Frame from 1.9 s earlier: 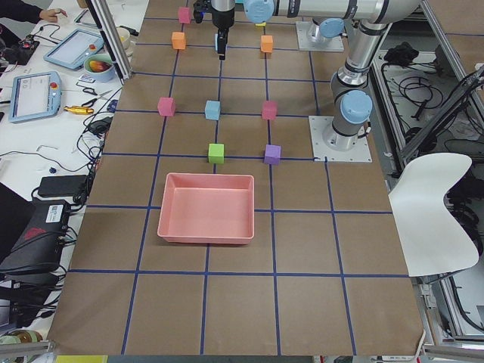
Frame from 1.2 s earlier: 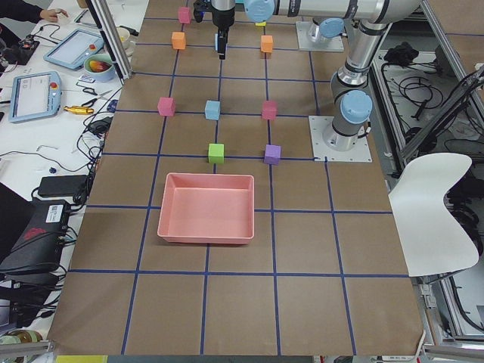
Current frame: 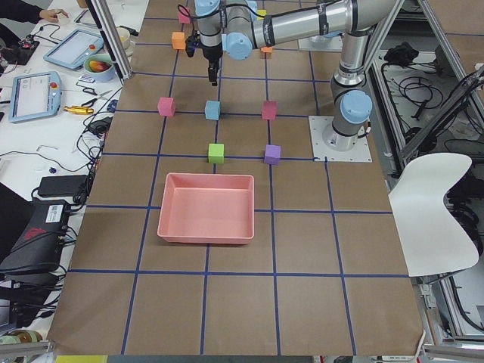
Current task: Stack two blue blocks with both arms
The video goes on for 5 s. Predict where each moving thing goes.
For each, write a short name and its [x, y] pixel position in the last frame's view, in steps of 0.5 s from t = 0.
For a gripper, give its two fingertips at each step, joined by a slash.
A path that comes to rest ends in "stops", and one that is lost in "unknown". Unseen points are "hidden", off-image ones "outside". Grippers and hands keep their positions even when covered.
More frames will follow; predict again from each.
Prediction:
light blue block: [213, 110] [213, 110] [213, 110] [212, 111] [211, 111] [209, 109] [205, 101] [201, 96] [200, 92] [199, 87] [204, 77]
light blue block: [221, 42] [221, 42] [221, 42] [220, 42] [217, 39] [215, 43] [216, 57] [218, 67] [219, 71] stops
robot's left gripper: [215, 86]/[217, 71] [216, 105]/[218, 90] [215, 112]/[217, 98] [213, 117]/[215, 103] [213, 120]/[215, 110] [209, 114]/[211, 106] [206, 109]/[207, 100] [202, 102]/[203, 94] [201, 99]/[203, 91] [200, 95]/[201, 87] [203, 87]/[204, 79]
robot's right gripper: [224, 1]/outside [213, 26]/[213, 16] [219, 43]/[220, 33] [220, 48]/[221, 39] [216, 47]/[216, 41] [209, 45]/[211, 39] [213, 62]/[215, 56] [215, 75]/[217, 69] [216, 78]/[218, 71] [215, 78]/[217, 68] [208, 55]/[211, 45]

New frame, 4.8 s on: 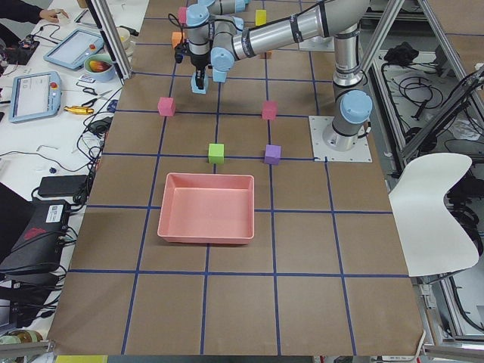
light blue block: [200, 83] [209, 69] [215, 60] [216, 59] [217, 60] stops
robot's left gripper: [201, 91]/[202, 83] [208, 78]/[209, 70] [219, 65]/[220, 57] [219, 63]/[220, 56] [218, 68]/[219, 62] [218, 69]/[220, 63] [219, 70]/[220, 64] [219, 72]/[221, 61] [216, 56]/[218, 42] [211, 54]/[216, 40] [219, 55]/[224, 41]
robot's right gripper: [211, 70]/[214, 60] [209, 32]/[213, 22] [221, 4]/outside outside outside outside stops

